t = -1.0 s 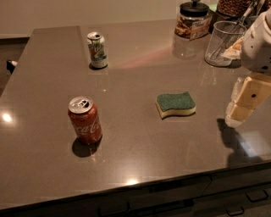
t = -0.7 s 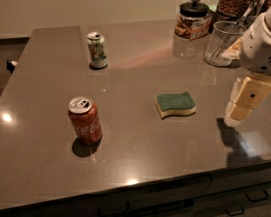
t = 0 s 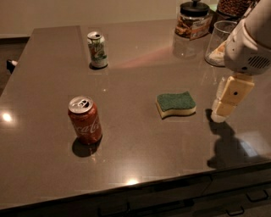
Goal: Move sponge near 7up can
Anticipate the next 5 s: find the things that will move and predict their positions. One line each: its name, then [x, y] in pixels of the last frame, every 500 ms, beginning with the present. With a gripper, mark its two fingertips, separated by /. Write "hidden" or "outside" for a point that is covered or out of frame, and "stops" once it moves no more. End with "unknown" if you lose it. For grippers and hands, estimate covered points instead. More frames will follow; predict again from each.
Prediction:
green and yellow sponge: [176, 105] [176, 105] [176, 105] [176, 105] [176, 105] [176, 105] [175, 104] [168, 97] [152, 81] [141, 76] [131, 71]
robot gripper: [217, 120]/[209, 57] [206, 118]/[199, 63] [196, 120]/[188, 70] [190, 124]/[181, 76] [186, 126]/[176, 80] [181, 119]/[173, 89] [178, 114]/[173, 93] [172, 106]/[168, 88] [153, 90]/[152, 73] [142, 85]/[143, 69] [131, 80]/[133, 65]

